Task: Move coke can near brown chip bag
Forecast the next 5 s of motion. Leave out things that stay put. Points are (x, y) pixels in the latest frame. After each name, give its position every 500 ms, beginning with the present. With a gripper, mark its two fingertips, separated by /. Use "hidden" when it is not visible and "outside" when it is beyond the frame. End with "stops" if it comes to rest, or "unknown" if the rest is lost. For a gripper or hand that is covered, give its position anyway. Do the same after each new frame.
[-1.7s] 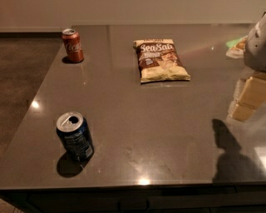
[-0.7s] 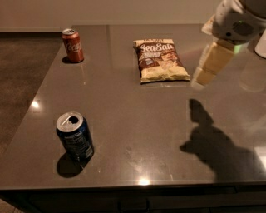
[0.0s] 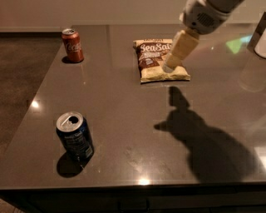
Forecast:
robot gripper: (166, 69)/(180, 18) (139, 66)/(156, 21) (117, 64)/(137, 22) (98, 63)/(120, 22) (82, 60)/(106, 23) (74, 59)/(99, 26) (70, 57)/(103, 30) (64, 53)/(106, 31) (57, 50)/(99, 31) (51, 49)/(94, 31) (49, 50)/(92, 32)

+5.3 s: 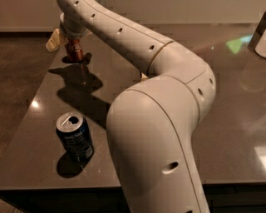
red Coca-Cola can: (73, 46) (73, 45) (75, 44) (77, 41) (80, 38) (86, 37) (90, 37) (96, 42) (102, 46) (109, 47) (115, 48)
robot gripper: (49, 50)/(91, 33) (60, 46)/(86, 35) (66, 43)/(85, 35) (68, 40)/(87, 32) (71, 37)/(90, 29) (77, 35)/(96, 27) (82, 35)/(101, 27) (88, 39)/(106, 31) (95, 43)/(112, 35) (101, 44)/(118, 36) (108, 45)/(124, 37)

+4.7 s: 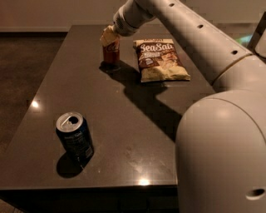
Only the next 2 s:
red Coca-Cola can: (111, 47) (117, 48) (120, 49) (123, 49) (125, 50)
robot gripper: (104, 44)/(120, 37) (110, 45)/(126, 38) (113, 46)/(129, 38) (116, 47)/(131, 39) (118, 47)/(134, 40)

